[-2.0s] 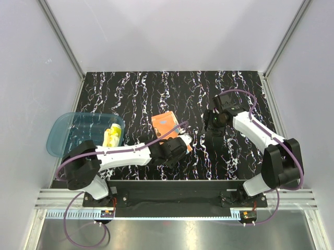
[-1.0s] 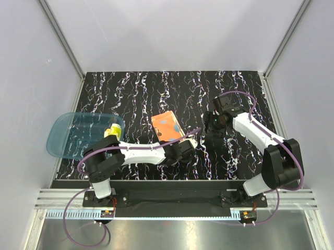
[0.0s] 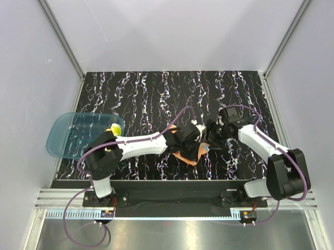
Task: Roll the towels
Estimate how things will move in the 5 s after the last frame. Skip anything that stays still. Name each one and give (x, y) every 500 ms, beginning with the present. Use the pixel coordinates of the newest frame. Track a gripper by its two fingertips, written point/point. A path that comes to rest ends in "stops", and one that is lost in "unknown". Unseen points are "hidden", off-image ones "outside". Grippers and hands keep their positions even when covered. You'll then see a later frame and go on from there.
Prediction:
orange towel with blue dots: (185, 144) (186, 148) (183, 145) (181, 143) (178, 140) (173, 137) (173, 135) (173, 135) (173, 135) (177, 138) (185, 147)
robot's left gripper: (197, 160)/(197, 160) (191, 159)/(191, 159) (187, 153)/(187, 153) (184, 153)/(185, 153) (174, 149)/(181, 149) (177, 143)/(186, 149) (179, 148)/(187, 155) (179, 150)/(185, 156) (180, 151)/(183, 153) (185, 155)/(187, 157) (192, 158)/(194, 158)
robot's right gripper: (198, 142)/(208, 147) (201, 131)/(211, 135) (198, 142)/(199, 143) (191, 144)/(192, 145) (188, 144)/(189, 144) (186, 144)/(187, 144) (186, 144)/(187, 144) (186, 143)/(187, 144) (188, 141)/(190, 142) (195, 133)/(197, 134) (206, 123)/(210, 125)

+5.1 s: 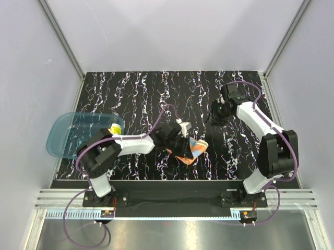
orange towel with blue dots: (186, 148) (185, 147) (179, 146) (176, 144) (174, 143) (173, 143) (172, 144) (171, 146) (169, 146) (168, 146) (172, 147)
robot's left gripper: (191, 157)/(193, 158) (187, 155)/(188, 154) (181, 155)/(182, 154) (179, 153)/(179, 151) (178, 152)/(179, 150) (174, 153)/(177, 149) (168, 146)/(177, 147) (174, 151)/(183, 156) (176, 153)/(184, 159) (176, 155)/(181, 158) (177, 156)/(180, 158)
robot's right gripper: (206, 123)/(211, 125) (201, 129)/(207, 131) (195, 144)/(200, 147) (184, 148)/(191, 152) (180, 145)/(185, 149) (180, 146)/(182, 147) (180, 149)/(183, 149) (181, 150)/(183, 150) (180, 149)/(183, 150) (176, 146)/(185, 148) (182, 144)/(184, 145)

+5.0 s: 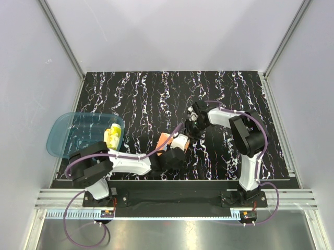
orange towel with blue dots: (172, 147) (174, 149) (170, 152) (166, 154) (162, 156) (160, 157) (161, 155) (164, 153) (167, 152) (172, 150) (174, 150)
robot's left gripper: (177, 156)/(181, 158) (176, 158)/(179, 159) (173, 163)/(176, 163) (167, 165)/(169, 163) (165, 165)/(167, 163) (165, 165)/(166, 163) (165, 164)/(166, 162) (165, 165)/(166, 163) (165, 159)/(173, 157) (176, 155)/(186, 158) (181, 156)/(191, 160)
robot's right gripper: (182, 144)/(184, 145) (184, 143)/(189, 145) (191, 133)/(200, 138) (192, 136)/(200, 140) (173, 149)/(180, 151) (164, 150)/(169, 152) (163, 153)/(168, 155) (165, 154)/(166, 155) (176, 148)/(178, 148) (183, 148)/(185, 148) (184, 148)/(186, 148)

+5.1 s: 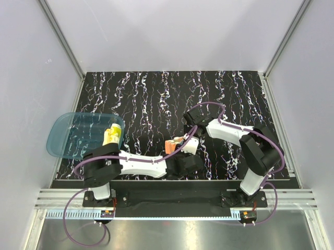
orange towel with blue dots: (175, 149) (175, 149) (172, 152) (168, 154) (167, 154) (167, 154) (169, 153) (172, 152) stops
robot's left gripper: (181, 156)/(192, 160) (177, 158)/(185, 160) (170, 156)/(175, 156) (168, 163)/(170, 162) (168, 163)/(170, 162) (171, 163)/(173, 160) (171, 162)/(178, 158) (158, 163)/(170, 160) (158, 158)/(171, 155) (159, 148)/(171, 145) (161, 154)/(172, 150)
robot's right gripper: (184, 148)/(186, 148) (181, 148)/(186, 149) (193, 132)/(204, 137) (186, 141)/(194, 146) (169, 149)/(176, 152) (168, 151)/(170, 151) (171, 149)/(173, 150) (175, 148)/(177, 148) stops

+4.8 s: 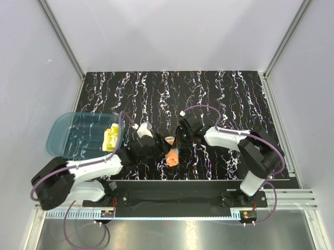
orange towel with blue dots: (172, 151) (173, 151) (170, 149) (155, 144) (130, 136) (105, 131) (102, 134) (106, 132) stops
robot's left gripper: (159, 149)/(171, 146) (165, 154)/(175, 151) (171, 152)/(172, 151) (152, 145)/(154, 144) (111, 129)/(113, 128) (98, 135)/(100, 134) (100, 135)/(102, 134) (102, 133)/(108, 133) (89, 130)/(103, 128) (78, 121)/(98, 116) (80, 135)/(94, 124)
robot's right gripper: (174, 148)/(176, 148) (174, 148)/(176, 148) (173, 147)/(178, 147) (181, 135)/(196, 136) (182, 134)/(197, 134) (177, 135)/(190, 135) (177, 140)/(190, 140) (178, 140)/(191, 140) (178, 140)/(191, 140) (180, 137)/(194, 137) (181, 130)/(195, 129)

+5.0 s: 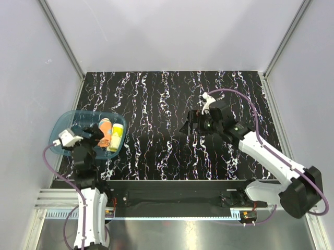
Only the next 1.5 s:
robot's left gripper: (80, 135)/(94, 124) (78, 125)/(94, 117) (67, 131)/(87, 121) (80, 131)/(101, 124)
robot's right gripper: (181, 130)/(195, 129) (191, 134)/(205, 132) (202, 138)/(217, 134) (214, 143)/(230, 140)

